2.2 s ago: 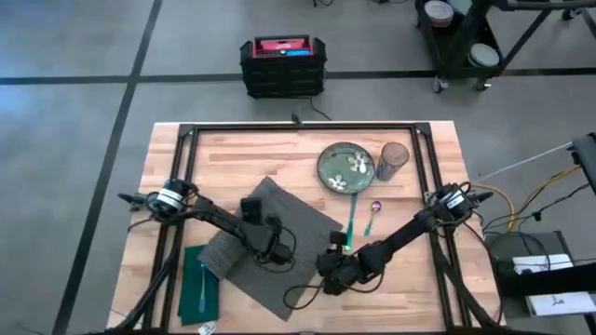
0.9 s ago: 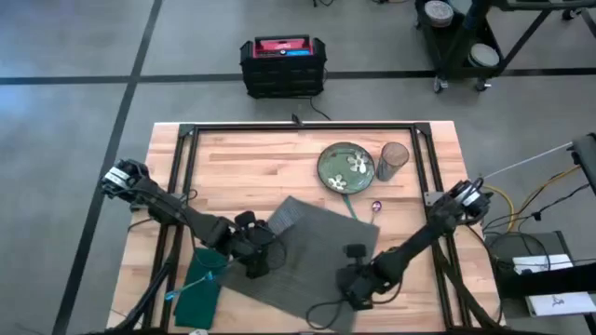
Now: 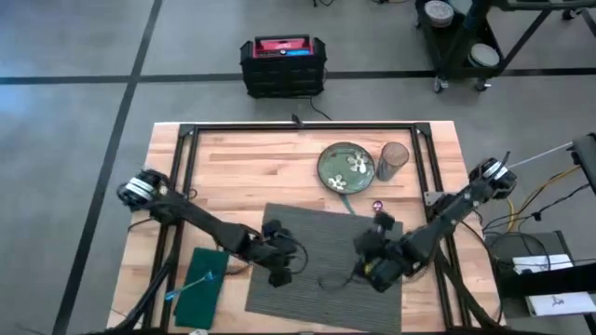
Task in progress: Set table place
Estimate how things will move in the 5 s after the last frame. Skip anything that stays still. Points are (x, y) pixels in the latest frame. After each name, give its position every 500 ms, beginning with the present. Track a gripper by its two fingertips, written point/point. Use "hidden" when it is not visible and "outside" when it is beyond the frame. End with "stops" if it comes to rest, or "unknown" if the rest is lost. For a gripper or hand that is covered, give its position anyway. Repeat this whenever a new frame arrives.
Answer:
gray woven placemat: (328, 268) (321, 271) (321, 271) (321, 271) (321, 271) (321, 271) (315, 266) (312, 261) (311, 261) stops
iridescent teal knife: (357, 221) hidden hidden hidden hidden (376, 197) (376, 197) (379, 200) stops
iridescent purple spoon: (373, 218) hidden hidden hidden (395, 200) stops
left gripper: (278, 258)/(277, 254) (271, 266)/(269, 262) (271, 266)/(269, 262) (271, 266)/(269, 262) (271, 266)/(269, 262) (270, 265)/(268, 262) (264, 262)/(263, 258) (261, 259)/(258, 255) (227, 274)/(222, 264) (202, 286)/(195, 275) (198, 287)/(192, 277)
right gripper: (365, 251)/(371, 242) (346, 211)/(354, 207) (346, 210)/(352, 207) (355, 207)/(360, 204) (374, 201)/(380, 198) (364, 230)/(368, 221) (370, 258)/(371, 254) (367, 251)/(368, 247) (359, 254)/(360, 250) (352, 259)/(353, 255) (350, 260)/(351, 256)

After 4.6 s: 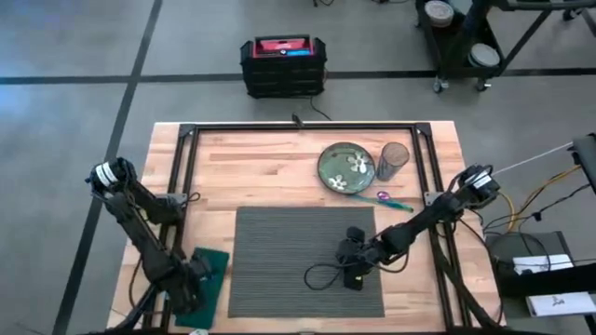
iridescent blue fork: (190, 286) (190, 286) (190, 286) (194, 282) hidden (202, 284) (203, 283) (206, 282) stops
left gripper: (198, 288)/(191, 276) (197, 287)/(192, 277) (198, 283)/(196, 278) (201, 279)/(198, 276) (203, 283)/(199, 279) (201, 285)/(198, 282) stops
right gripper: (350, 260)/(351, 256) (350, 260)/(351, 256) (350, 260)/(351, 256) (350, 260)/(351, 256) (351, 260)/(351, 256) (348, 262)/(348, 256) (326, 276)/(325, 262) (304, 288)/(301, 272) (264, 289)/(259, 273) (228, 286)/(225, 272) (222, 274)/(221, 270)

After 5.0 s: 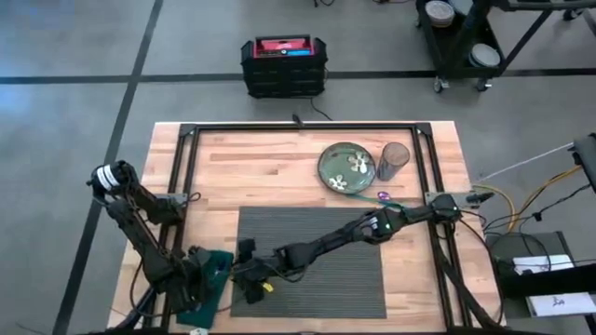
dark green napkin: (205, 288) (205, 288) (205, 289) (205, 289) (205, 289) (206, 288) (208, 278) (209, 278) (210, 278) (211, 275) (213, 269)
iridescent blue fork: (209, 281) (209, 286) (208, 291) (207, 292) (207, 290) (206, 286) (204, 250) (210, 260) (217, 270) (222, 274) (225, 267)
left gripper: (206, 285)/(203, 282) (205, 284)/(199, 279) (205, 285)/(196, 277) (207, 289)/(196, 283) (210, 291)/(199, 286) (208, 288)/(203, 285) (200, 261)/(197, 258) (207, 270)/(203, 267) (214, 278)/(210, 276) (218, 283)/(214, 280) (219, 283)/(214, 278)
right gripper: (222, 274)/(221, 270) (230, 268)/(229, 263) (237, 265)/(236, 258) (239, 267)/(237, 259) (239, 268)/(237, 260) (239, 268)/(237, 260) (239, 268)/(237, 260) (236, 266)/(234, 259) (234, 263)/(230, 258) (233, 259)/(229, 256) (234, 254)/(230, 251)

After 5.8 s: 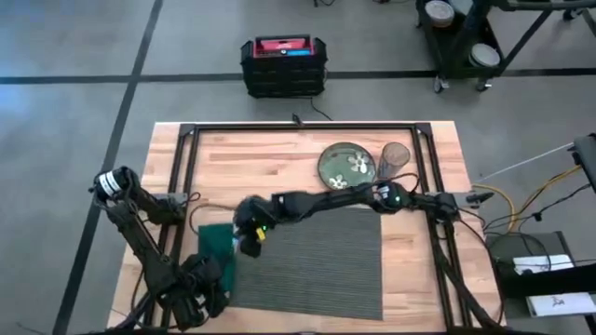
dark green napkin: (216, 261) (221, 231) (224, 212) (224, 212) (224, 212) (224, 212) (224, 212) (224, 210) (227, 218) (229, 229) (241, 241)
iridescent blue fork: (231, 257) (238, 215) (244, 185) (251, 162) (254, 169) stops
left gripper: (221, 281)/(213, 275) (221, 282)/(211, 274) (223, 278)/(212, 269) (233, 261)/(222, 249) (232, 259)/(221, 247) (229, 245)/(217, 233) (233, 234)/(222, 222) (232, 227)/(227, 221) (232, 233)/(228, 228) (236, 240)/(233, 236) (245, 245)/(241, 240)
right gripper: (237, 245)/(233, 243) (246, 204)/(242, 202) (254, 175)/(250, 172) (261, 155)/(258, 152) (267, 166)/(264, 161) (270, 184)/(267, 173) (265, 228)/(262, 217) (264, 239)/(260, 228) (264, 238)/(260, 228) (265, 239)/(261, 229) (280, 244)/(275, 233)

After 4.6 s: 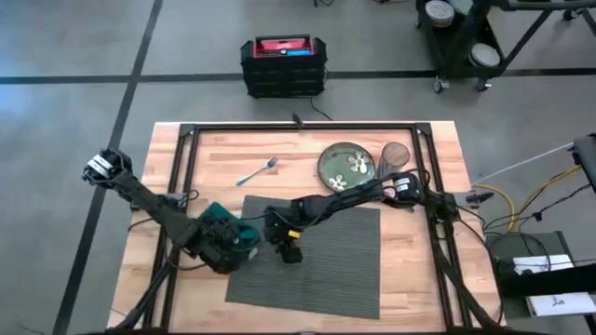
dark green napkin: (230, 232) (244, 243) (247, 244) (249, 250) (249, 251) (249, 251) (248, 251) (248, 252) (250, 256) (252, 261) (253, 263)
left gripper: (237, 242)/(234, 237) (247, 246)/(243, 241) (248, 247)/(244, 242) (250, 252)/(246, 247) (251, 256)/(245, 247) (251, 256)/(244, 247) (251, 256)/(244, 247) (252, 258)/(245, 248) (255, 262)/(248, 252) (258, 266)/(251, 256) (260, 270)/(253, 260)
right gripper: (265, 239)/(262, 229) (283, 245)/(278, 234) (306, 247)/(304, 235) (317, 253)/(316, 245) stops

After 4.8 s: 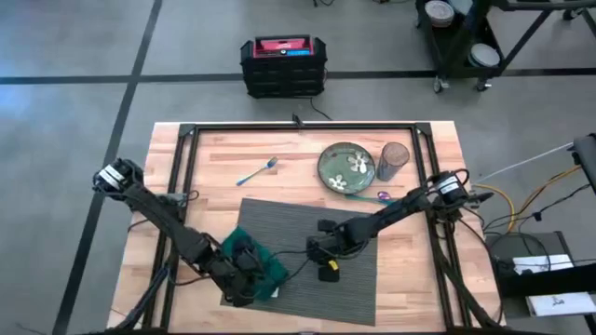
dark green napkin: (253, 263) (253, 264) (252, 264) (252, 265) (253, 267) (255, 268) (255, 270) (254, 271) (254, 272) (260, 266) (263, 255)
left gripper: (260, 269)/(252, 259) (260, 274)/(254, 265) (261, 278)/(256, 269) (261, 277)/(256, 268) (255, 277)/(248, 267) (239, 272)/(231, 262) (233, 263)/(225, 252) (234, 251)/(227, 240) (237, 244)/(232, 237) (252, 234)/(250, 230) (264, 226)/(264, 221)

